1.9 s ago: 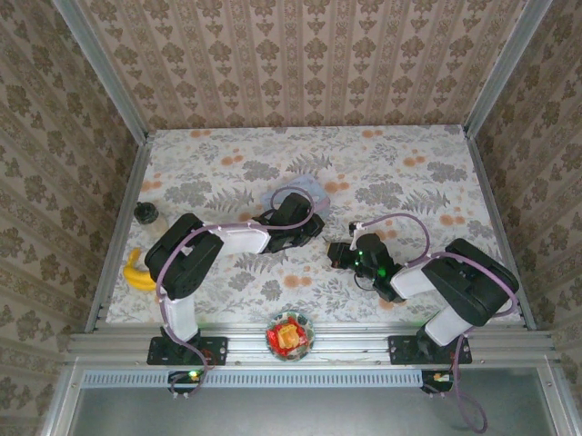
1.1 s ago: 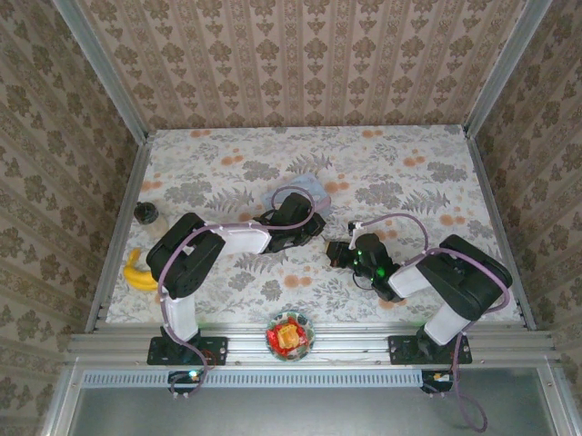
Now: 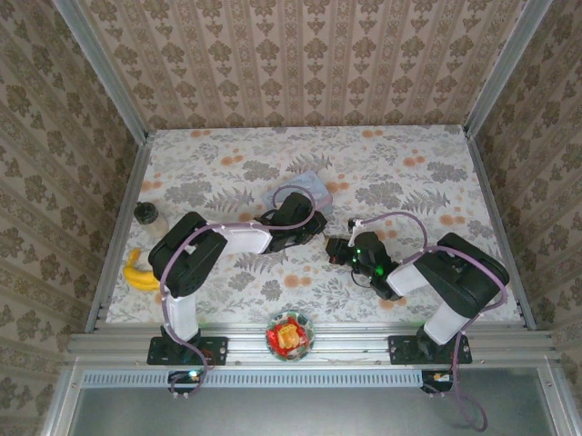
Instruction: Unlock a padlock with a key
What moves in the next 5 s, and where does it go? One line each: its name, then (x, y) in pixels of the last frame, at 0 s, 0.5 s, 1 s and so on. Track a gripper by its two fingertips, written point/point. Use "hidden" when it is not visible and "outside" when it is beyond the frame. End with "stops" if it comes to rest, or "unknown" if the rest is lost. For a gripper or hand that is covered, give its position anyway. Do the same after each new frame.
small silver key: (326, 238) (326, 237) (327, 235) (329, 233) (330, 231) (331, 230) (331, 230) (332, 229) (331, 227) stops
robot's right gripper: (328, 240)/(328, 240) (327, 240)/(328, 240) (329, 237)/(330, 237) (331, 234)/(331, 234) (330, 234)/(331, 234) (330, 232)/(331, 232) (329, 234)/(329, 235) (331, 231)/(332, 231) (331, 231)/(332, 231) (329, 229)/(329, 229) (325, 228)/(326, 228)

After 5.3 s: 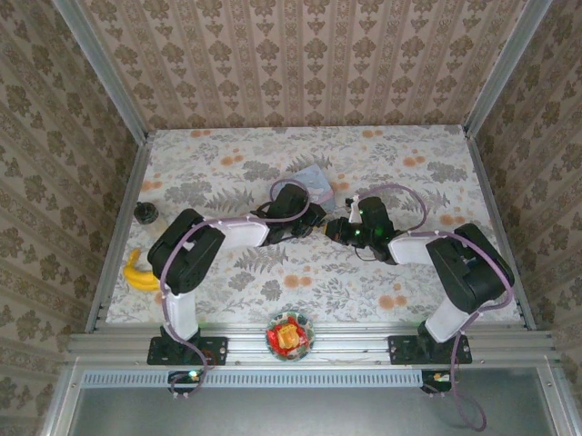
light blue tin box: (304, 193) (300, 192) (297, 192) (296, 191) (294, 189) (291, 185) (288, 183) stops
small black padlock: (321, 221) (321, 221) (320, 220) (317, 219) (316, 215) (309, 211) stops
small silver key: (326, 225) (325, 226) (324, 227) (322, 226) (320, 223) (315, 218) stops
robot's left gripper: (322, 222)/(326, 217) (321, 221)/(325, 216) (317, 234)/(330, 219) (307, 236)/(319, 224) (305, 228)/(316, 216) (287, 215)/(298, 204) (296, 213)/(306, 204) (296, 212)/(308, 202) (298, 210)/(309, 201) (306, 202)/(309, 199) (307, 206)/(309, 204)
robot's right gripper: (324, 228)/(325, 228) (323, 227)/(324, 227) (322, 227)/(322, 227) (322, 226)/(322, 226) (320, 223)/(321, 223) (314, 218)/(314, 218) stops

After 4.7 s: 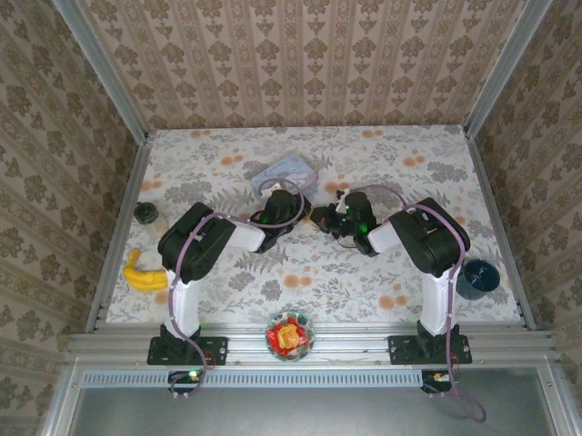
light blue tin box: (286, 181) (293, 188) (306, 201) (310, 203) (314, 204) (314, 205) (314, 205) (309, 201) (308, 197) (309, 196) (308, 192)
small black padlock: (304, 210) (308, 218) (316, 231) (315, 233) (312, 232) hidden hidden hidden (311, 225) (314, 225) (321, 222)
small silver key: (310, 215) (315, 223) (322, 235) (325, 239) hidden hidden hidden hidden (317, 232) (320, 231) (328, 226)
robot's left gripper: (306, 202)/(309, 200) (313, 214)/(315, 212) (320, 229)/(322, 227) (319, 232)/(321, 230) (320, 233)/(322, 231) (320, 232)/(322, 231) (319, 231)/(321, 229) (317, 227)/(319, 225) (318, 226)/(319, 224) (318, 226)/(320, 224) (318, 236)/(328, 223)
robot's right gripper: (308, 214)/(309, 214) (314, 224)/(315, 226) (324, 233)/(332, 237) (332, 247)/(339, 246) (317, 244)/(323, 241) (316, 246)/(322, 242) (315, 240)/(322, 235) (317, 235)/(317, 234) (319, 233)/(320, 233) (320, 233)/(321, 233) (329, 225)/(329, 226)

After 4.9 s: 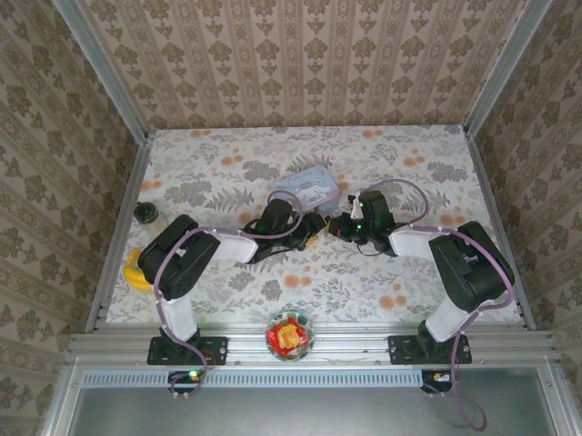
robot's left gripper: (319, 235)/(328, 224) (312, 239)/(329, 221) (299, 212)/(322, 203) (257, 197)/(289, 191) stops
robot's right gripper: (329, 226)/(329, 226) (329, 224)/(330, 224) (330, 224)/(331, 224) (330, 222)/(330, 222) (330, 223)/(330, 223) (329, 228)/(332, 229) (332, 224)/(341, 227) (317, 221)/(334, 222) (313, 222)/(331, 222) (317, 222)/(331, 222) (320, 221)/(329, 221)

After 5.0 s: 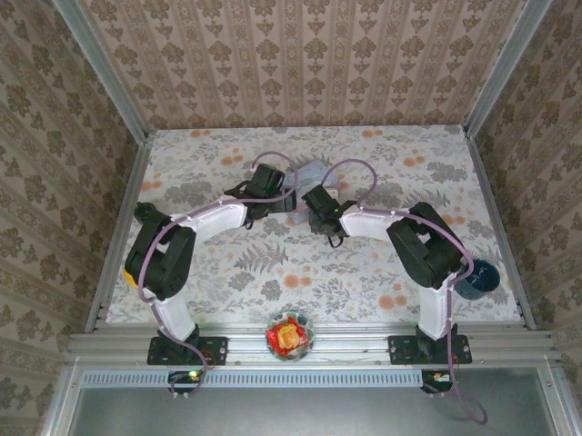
robot's left gripper: (259, 198)/(289, 195) (261, 190)/(292, 187) (266, 197)/(296, 196) (266, 197)/(296, 196) (266, 197)/(296, 196) (267, 197)/(297, 196) (268, 198)/(296, 196) (270, 198)/(296, 196) (271, 195)/(290, 192) (263, 183)/(283, 179) (277, 168)/(292, 162)
robot's right gripper: (320, 221)/(329, 221) (320, 221)/(329, 221) (321, 220)/(329, 220) (322, 220)/(330, 220) (324, 218)/(332, 219) (324, 217)/(332, 218) (325, 209)/(332, 212) (327, 203)/(334, 206) (331, 209)/(339, 211) (345, 221)/(352, 224) (350, 226)/(358, 229)

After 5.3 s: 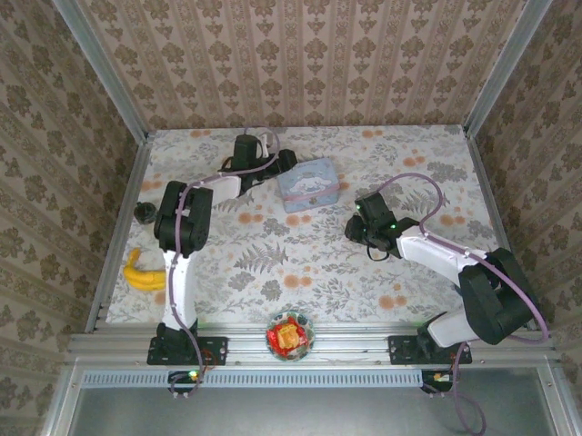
small silver key: hidden hidden (350, 252) (348, 256) (345, 262) (345, 265) stops
robot's left gripper: (286, 162)/(299, 155) (299, 150)/(309, 142) (268, 151)/(283, 137) (248, 174)/(266, 161) (213, 201)/(239, 195) (194, 227)/(223, 220) (194, 230)/(223, 221) (194, 229)/(223, 220) (191, 229)/(220, 220) (182, 225)/(213, 215) (176, 220)/(210, 215)
robot's right gripper: (352, 228)/(360, 230) (356, 231)/(365, 233) (355, 240)/(363, 241) (343, 245)/(351, 246) (344, 251)/(352, 252) (344, 257)/(352, 258) (341, 258)/(349, 258) (336, 257)/(354, 256) (348, 228)/(370, 227) (378, 219)/(414, 222) (395, 215)/(431, 220)

